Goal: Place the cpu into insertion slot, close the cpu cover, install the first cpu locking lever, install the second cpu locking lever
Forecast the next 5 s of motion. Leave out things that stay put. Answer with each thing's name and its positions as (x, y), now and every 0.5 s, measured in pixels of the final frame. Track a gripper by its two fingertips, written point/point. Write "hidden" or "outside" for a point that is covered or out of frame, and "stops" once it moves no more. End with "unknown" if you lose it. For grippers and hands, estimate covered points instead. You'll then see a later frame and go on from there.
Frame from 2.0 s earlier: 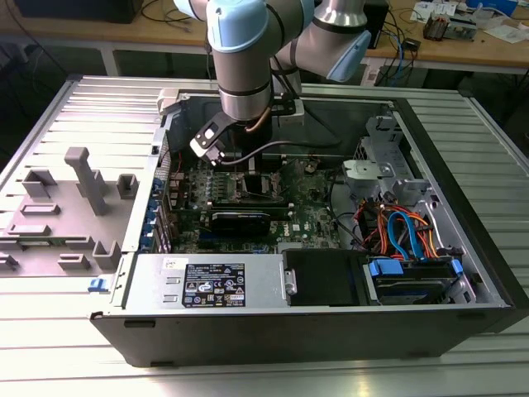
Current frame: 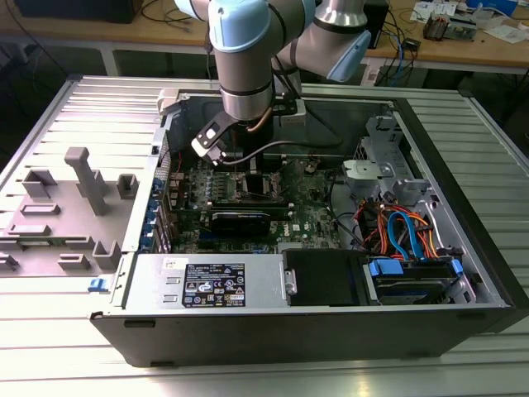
gripper: (257, 196)/(256, 176) (257, 195)/(256, 175) (257, 194)/(256, 174) (257, 192)/(256, 173) (257, 189)/(256, 169) (257, 183)/(257, 173) (257, 179)/(257, 178) stops

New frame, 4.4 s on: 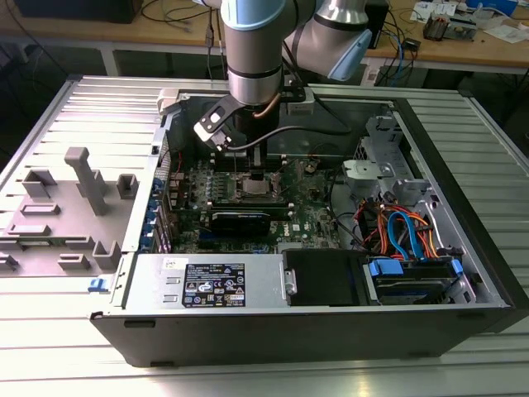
gripper: (257, 179)/(257, 178) (257, 179)/(257, 178) (256, 178)/(256, 178) (257, 174)/(257, 173) (257, 165)/(257, 165) (264, 163)/(264, 163) (265, 164)/(265, 163) (266, 163)/(265, 163) (265, 163)/(265, 163) (266, 161)/(266, 161) (265, 158)/(265, 157)

